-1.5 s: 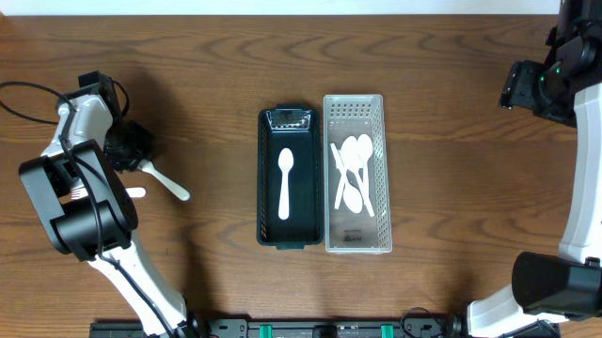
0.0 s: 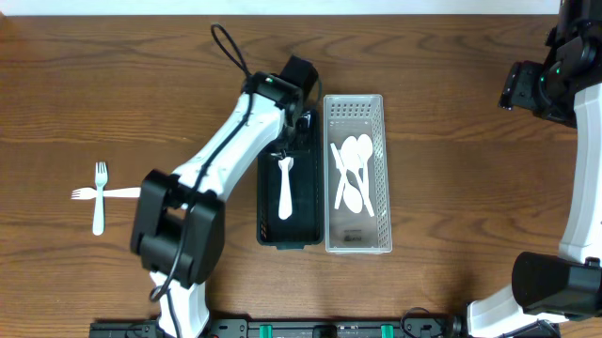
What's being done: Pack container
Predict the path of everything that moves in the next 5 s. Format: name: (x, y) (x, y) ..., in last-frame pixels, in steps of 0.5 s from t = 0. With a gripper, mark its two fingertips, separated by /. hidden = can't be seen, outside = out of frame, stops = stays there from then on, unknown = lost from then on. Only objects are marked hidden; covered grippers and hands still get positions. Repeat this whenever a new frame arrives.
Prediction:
white plastic fork: (280, 158) (278, 172) (277, 187) stops
mint green plastic fork: (100, 198) hidden hidden hidden (100, 198) (100, 198) (100, 198) (100, 198) (100, 198) (99, 199) (118, 164)
robot's left gripper: (278, 154)/(289, 154) (268, 146)/(297, 150) (147, 138)/(195, 133) (84, 191)/(131, 171) (60, 208)/(109, 188) (77, 211)/(120, 197) (90, 208)/(132, 201) (92, 207)/(116, 202) (97, 205)/(103, 204) (97, 204)/(101, 203) (112, 169)/(116, 168)

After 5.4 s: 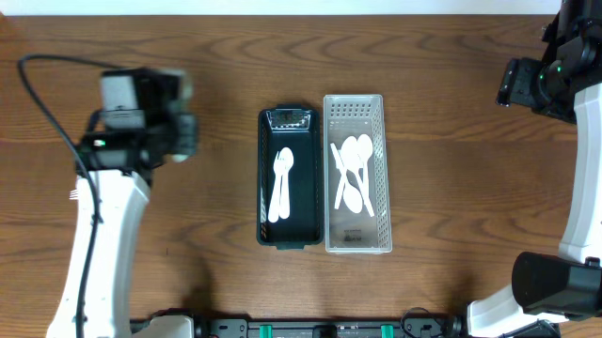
mint green plastic fork: (182, 118) (255, 119) (283, 159) (299, 182) stops
pinkish white plastic fork: (107, 192) (107, 192) (107, 192) (107, 192) (107, 192) (107, 192) (107, 192) (107, 192) (108, 194) (123, 175) (147, 141)
robot's left gripper: (184, 120)/(189, 121) (277, 152)/(281, 153) (275, 173)/(296, 176) (242, 117)/(287, 129) (54, 167)/(81, 119) (63, 206)/(67, 163) (84, 214)/(84, 175) (88, 217)/(87, 179) (85, 211)/(85, 190) (86, 204)/(86, 195) (86, 160)/(88, 152)
robot's right gripper: (505, 94)/(551, 106) (505, 97)/(550, 109) (505, 98)/(550, 110) (505, 98)/(550, 110) (502, 97)/(547, 110) (501, 104)/(547, 116) (500, 111)/(546, 124) (500, 115)/(546, 128) (500, 115)/(546, 129) (500, 115)/(546, 128) (501, 98)/(547, 112)

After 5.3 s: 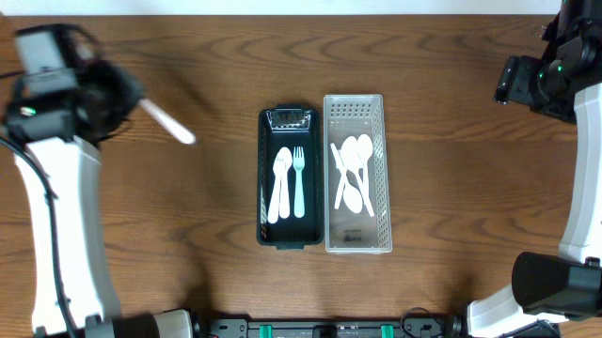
pinkish white plastic fork: (163, 118) (259, 150) (272, 172) (280, 182) stops
robot's left gripper: (135, 93)/(142, 86) (268, 121)/(278, 123) (277, 145)/(285, 148) (258, 135)/(290, 148) (208, 37)/(260, 47) (124, 40)/(176, 35) (139, 77)/(190, 72) (143, 144)/(196, 138) (131, 157)/(188, 152) (139, 168)/(194, 163) (156, 214)/(205, 211)
robot's right gripper: (503, 91)/(548, 105) (515, 86)/(562, 102) (505, 97)/(550, 112) (503, 89)/(546, 102) outside (425, 3)/(476, 0) (460, 59)/(512, 60) (473, 118)/(531, 123) (486, 141)/(548, 148) (456, 202)/(508, 205) (443, 248)/(493, 245)

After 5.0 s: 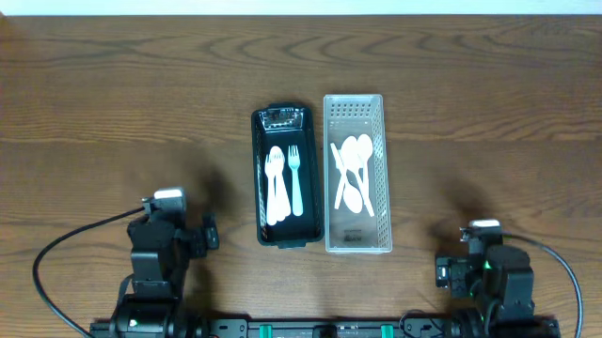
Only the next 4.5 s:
robot's left gripper: (155, 211)/(205, 208) (159, 235)/(207, 232) (159, 235)/(207, 233) (159, 235)/(207, 233) (159, 235)/(207, 233) (143, 204)/(196, 199) (153, 192)/(204, 188) stops
robot's right gripper: (443, 249)/(493, 246) (451, 202)/(509, 199) (441, 189)/(494, 186) stops

